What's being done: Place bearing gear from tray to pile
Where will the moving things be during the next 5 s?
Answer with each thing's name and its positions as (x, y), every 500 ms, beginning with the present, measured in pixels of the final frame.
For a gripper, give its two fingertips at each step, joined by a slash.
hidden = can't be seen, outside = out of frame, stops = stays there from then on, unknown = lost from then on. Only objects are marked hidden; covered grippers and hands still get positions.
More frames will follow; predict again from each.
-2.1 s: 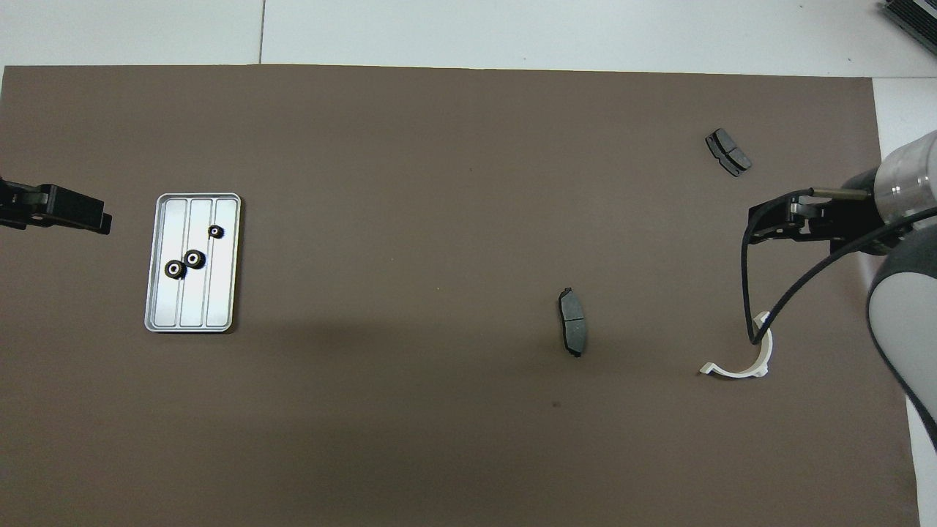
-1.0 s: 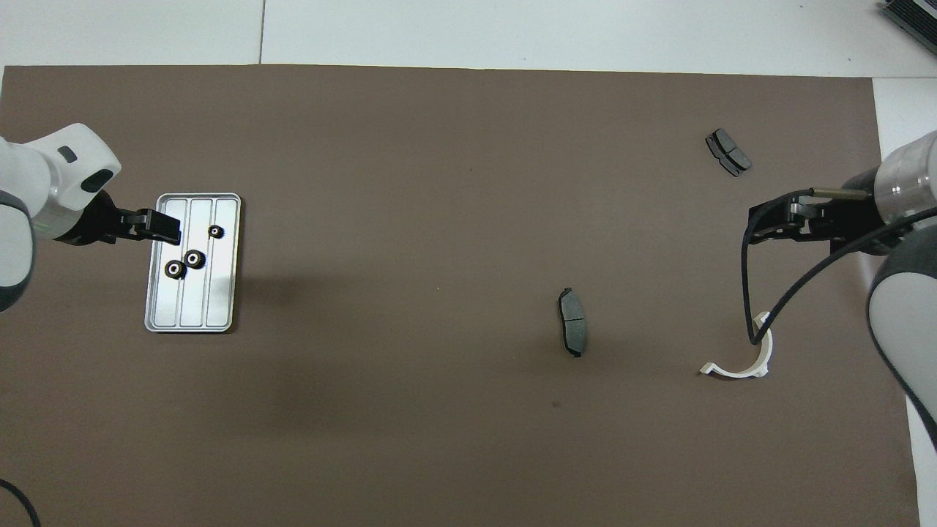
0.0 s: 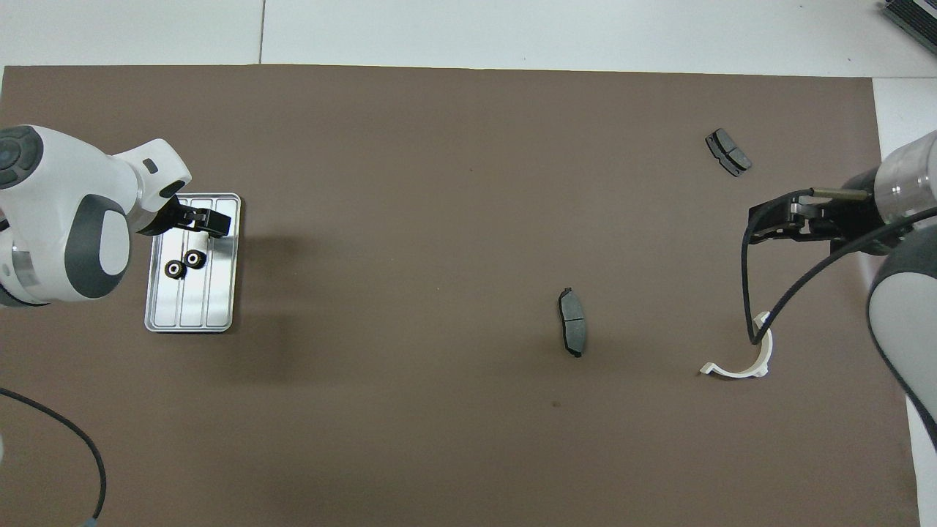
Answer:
small black bearing gear: (215, 231) (215, 231) (215, 231) (215, 231) (215, 231) (225, 228) (295, 215) (382, 247) hidden hidden (447, 285)
left gripper: (228, 218)/(225, 237) (223, 220)/(221, 237) (221, 221)/(220, 237) (221, 224)/(220, 237) (221, 224)/(220, 237) (231, 221)/(229, 234) (301, 208)/(298, 221) (398, 246)/(395, 259) (453, 277)/(450, 291) (437, 256)/(435, 273) (313, 192)/(314, 213)
right gripper: (750, 214)/(750, 242) (750, 214)/(750, 242) (750, 214)/(750, 242) (750, 214)/(750, 242) (750, 214)/(750, 242) (750, 214)/(750, 242) (750, 214)/(750, 242) (751, 214)/(751, 241) (760, 212)/(760, 240) (763, 212)/(763, 239) (719, 220)/(720, 247)

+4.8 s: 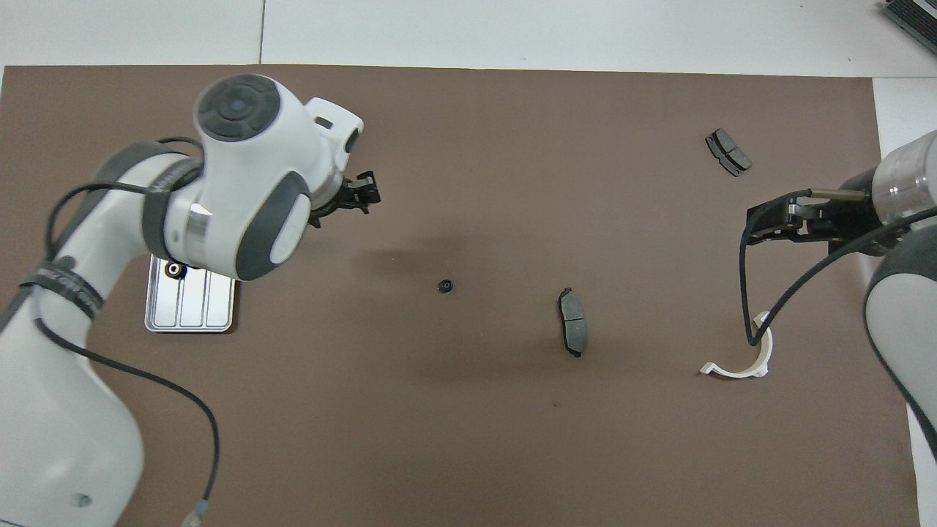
small black bearing gear: (447, 285) (447, 285) (447, 285) (447, 285) hidden hidden hidden hidden hidden hidden (712, 227)
left gripper: (366, 190)/(367, 211) (198, 196)/(198, 218) (208, 235)/(200, 250) (211, 256)/(200, 268) (206, 255)/(198, 268) (204, 263)/(193, 276) (202, 276)/(185, 289) (203, 281)/(184, 294) (206, 280)/(187, 293) (203, 261)/(194, 280) (202, 256)/(192, 272)
right gripper: (748, 215)/(748, 243) (656, 230)/(657, 255) (520, 250)/(522, 272) (441, 267)/(443, 287) (439, 275)/(441, 295) (443, 277)/(444, 295) (446, 278)/(446, 293) (492, 260)/(492, 274) (596, 239)/(596, 252) (702, 223)/(702, 236) (707, 218)/(708, 234)

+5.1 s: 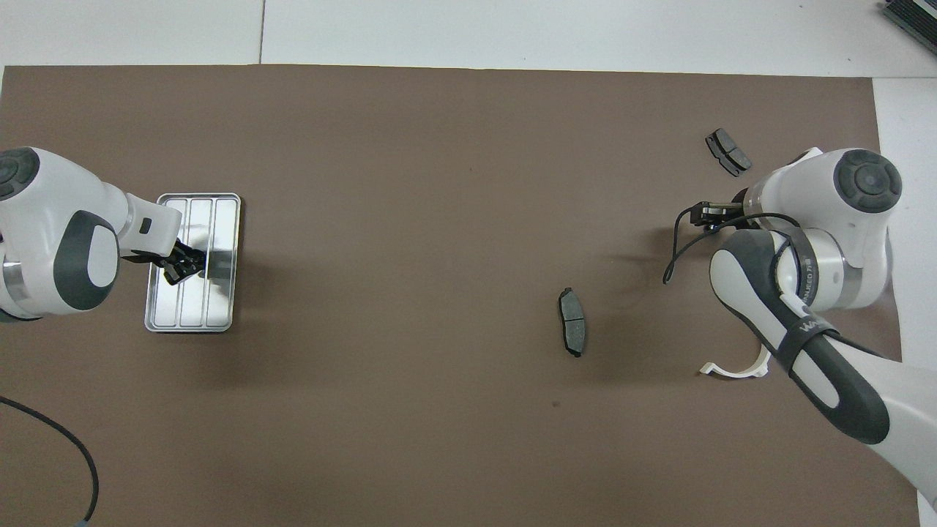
black bearing gear: (195, 259) (194, 237) (300, 237) (353, 253) (438, 281) (438, 281) (438, 281) (438, 281) hidden hidden hidden
left gripper: (202, 255)/(192, 269) (201, 233)/(191, 249) (308, 230)/(305, 246) (362, 245)/(358, 260) (434, 263)/(430, 279) (349, 204)/(348, 223) (214, 217)/(212, 233) (182, 257)/(170, 271) (183, 266)/(165, 285) stops
right gripper: (709, 217)/(710, 233) (701, 196)/(703, 212) (698, 189)/(700, 209) (714, 193)/(716, 215) (708, 214)/(709, 239) (649, 211)/(651, 236) (522, 218)/(523, 240) (452, 240)/(454, 260) (429, 259)/(431, 279) (430, 266)/(432, 287) (435, 271)/(436, 291)

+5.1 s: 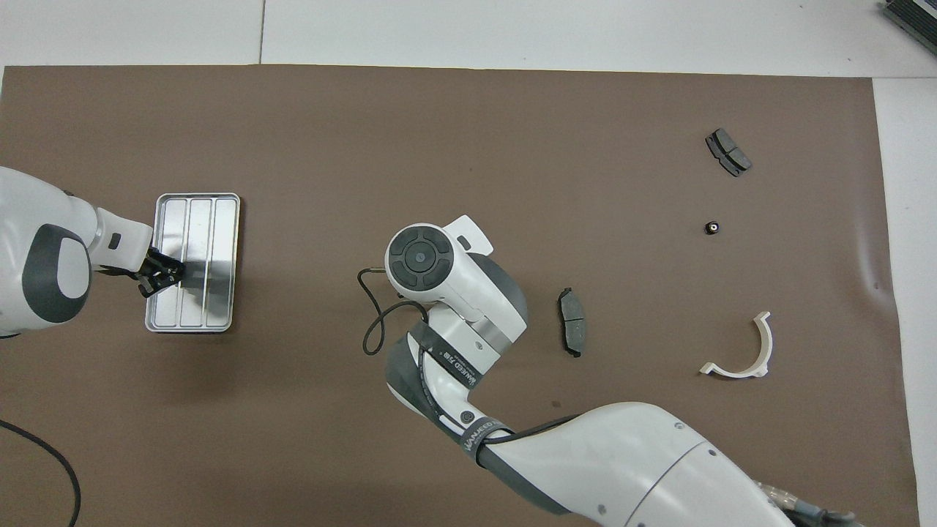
black bearing gear: (174, 269) (175, 263) (213, 247) (316, 250) (403, 272) (423, 281) (423, 284) (423, 284) hidden hidden hidden
left gripper: (182, 265)/(170, 280) (183, 259)/(172, 273) (221, 241)/(214, 256) (324, 243)/(320, 257) (411, 265)/(406, 279) (431, 262)/(427, 276) (433, 239)/(430, 256) (201, 174)/(201, 197) (152, 160)/(152, 182) (154, 166)/(154, 188) (153, 169)/(153, 191)
right gripper: (436, 272)/(438, 291) (457, 267)/(457, 282) (526, 269)/(526, 283) (604, 288)/(604, 303) (639, 300)/(639, 315) (648, 300)/(648, 315) (642, 290)/(643, 307) (522, 277)/(523, 294) (429, 275)/(431, 295) (420, 275)/(421, 296) (422, 275)/(423, 295)

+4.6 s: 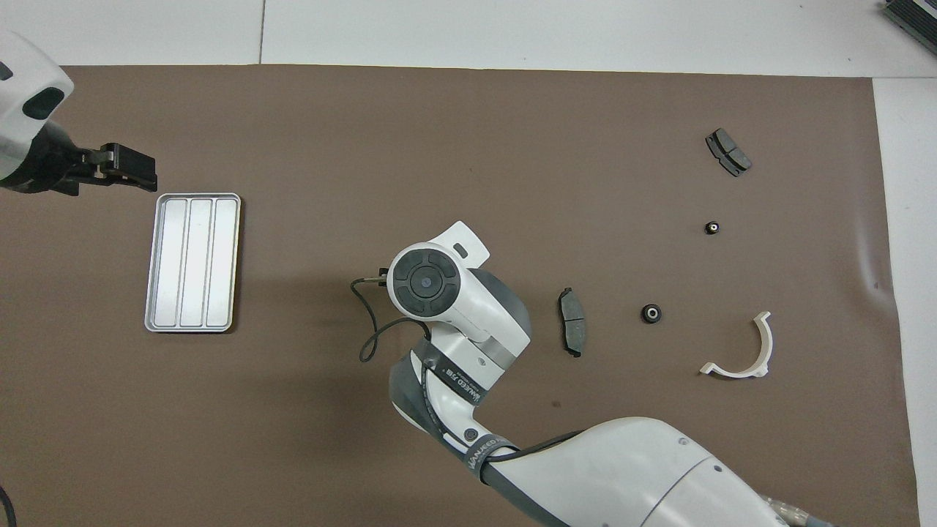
left gripper: (155, 168)/(155, 190) (152, 170)/(152, 192) (149, 173)/(149, 195) (141, 173)/(140, 195) stops
right gripper: (420, 275)/(422, 296) (423, 275)/(423, 294) (423, 276)/(423, 292) (483, 239)/(483, 254) (565, 204)/(565, 218) (623, 190)/(624, 207) (650, 177)/(652, 196) (647, 176)/(648, 197) (666, 196)/(668, 221) (694, 211)/(697, 237) (700, 208)/(703, 236)

